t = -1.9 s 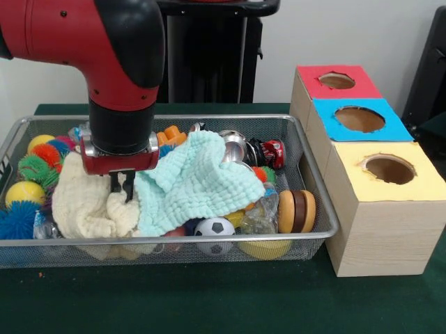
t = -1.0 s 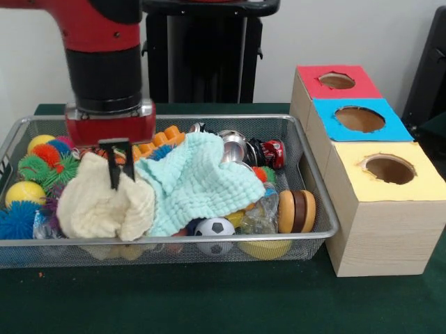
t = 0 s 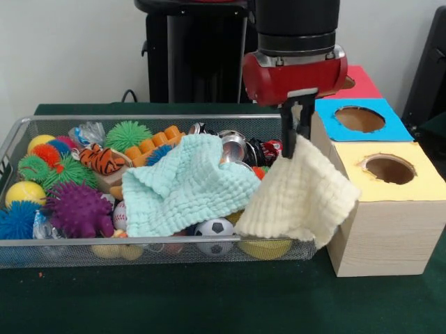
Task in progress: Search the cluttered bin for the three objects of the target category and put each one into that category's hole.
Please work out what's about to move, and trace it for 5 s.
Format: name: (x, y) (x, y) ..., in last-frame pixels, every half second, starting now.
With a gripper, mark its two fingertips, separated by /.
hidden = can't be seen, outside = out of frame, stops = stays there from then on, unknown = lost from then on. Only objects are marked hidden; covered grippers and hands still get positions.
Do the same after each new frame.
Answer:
cream cloth: (298, 196) (238, 202) (217, 175) (219, 178) (220, 179) stops
multicolored spiky caterpillar toy: (47, 157) (47, 157) (47, 157) (47, 157) (47, 157) (47, 157) (49, 159) (45, 166) (44, 174) (61, 163) (121, 138)
green puffer toy with eyes: (68, 177) (68, 177) (68, 177) (68, 177) (68, 177) (68, 177) (69, 180) (69, 187) (64, 190) (66, 185) (132, 166)
plush tiger: (100, 159) (100, 159) (100, 159) (100, 159) (100, 159) (100, 159) (100, 160) (96, 164) (93, 169) (104, 173) (178, 175)
brown plush toy: (132, 190) (132, 190) (132, 190) (132, 190) (132, 190) (132, 190) (132, 190) (132, 190) (132, 190) (132, 190) (141, 190)
gripper: (294, 158)/(294, 158) (235, 164)/(235, 164) (205, 130)/(203, 130) (209, 122)/(183, 126) (142, 131)/(114, 133) (62, 139)/(35, 137) (57, 156)/(32, 155) (58, 175)/(33, 174) (42, 189)/(42, 189) (57, 172)/(57, 172) (114, 146)/(114, 146)

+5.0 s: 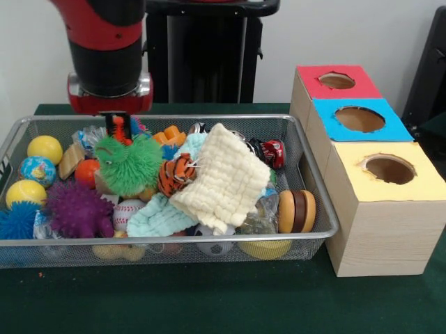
cream cloth: (222, 180) (231, 186) stops
multicolored spiky caterpillar toy: (121, 138) (146, 134) (144, 141) (119, 152) (88, 150) (83, 158) stops
green puffer toy with eyes: (132, 166) (152, 164) (151, 170) (137, 174) (118, 169) (118, 172) stops
plush tiger: (178, 175) (189, 180) (190, 181) (181, 179) stops
gripper: (114, 146)/(114, 146) (143, 141)/(143, 141) (144, 150)/(144, 150) (116, 160)/(116, 160) (89, 152)/(84, 152) (90, 145)/(63, 145) (107, 141)/(80, 141) (151, 135)/(122, 137) (188, 134)/(164, 137) (183, 155)/(183, 155) (193, 197)/(193, 197)

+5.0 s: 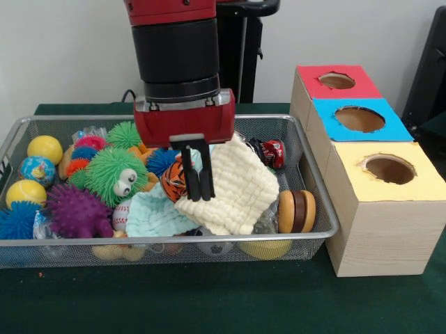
cream cloth: (229, 185) (229, 185) (229, 185) (223, 177) (191, 157) (124, 144) (80, 139) (61, 135) (41, 141) (48, 145) (48, 145)
mint green cloth: (188, 189) (188, 189) (188, 188) (185, 186) (165, 183) (123, 179) (104, 166) (104, 154) (105, 144) (110, 148) (110, 148)
multicolored spiky caterpillar toy: (83, 161) (83, 161) (83, 161) (81, 161) (73, 161) (56, 161) (46, 162) (43, 164) hidden hidden hidden
green puffer toy with eyes: (116, 175) (116, 175) (116, 175) (114, 176) (100, 178) (77, 177) (63, 178) (58, 178) (63, 175) (68, 173) (68, 173)
plush tiger: (179, 180) (179, 180) (179, 180) (163, 187) (128, 200) (90, 199) (67, 194) (63, 192) (85, 191) (92, 194) (92, 194)
long orange toy brick: (157, 145) (157, 145) (157, 145) (153, 145) (140, 147) hidden (145, 149) stops
small orange toy block: hidden hidden hidden hidden hidden (104, 181) (91, 169) (77, 152) (79, 136) (101, 141) (101, 141)
purple spiky ball: (79, 212) (79, 212) (79, 212) (78, 213) (72, 214) (64, 218) (62, 220) (65, 219) (70, 217) stops
brown plush toy: (144, 183) (144, 183) (144, 183) (144, 183) hidden (117, 193) (114, 191) (110, 185) (115, 188) hidden hidden
small soccer ball: (215, 236) (215, 236) (215, 236) (218, 231) (223, 225) (224, 226) (228, 230) (231, 234) stops
crushed clear plastic bottle: (261, 212) (261, 212) (262, 213) (262, 200) (256, 177) (262, 191) (269, 204) stops
toy hamburger: (296, 212) (296, 212) (296, 212) (296, 215) (297, 220) stops
gripper: (193, 197)/(193, 197) (237, 214)/(237, 214) (253, 223)/(253, 223) (248, 220)/(248, 220) (222, 181)/(222, 181) (161, 179)/(161, 179) (112, 174)/(112, 174) (101, 160)/(101, 160) (89, 128)/(89, 128) (82, 106)/(82, 106) (99, 122)/(99, 122)

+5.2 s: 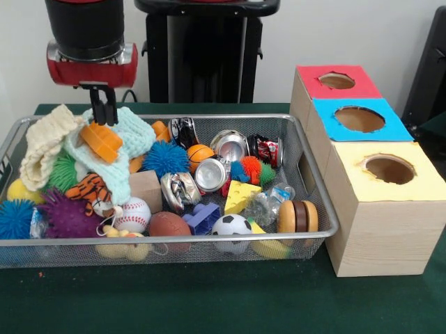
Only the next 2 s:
gripper: (102, 125)/(102, 125) (98, 137)/(98, 137) (82, 115)/(82, 115) (47, 95)/(47, 95) outside

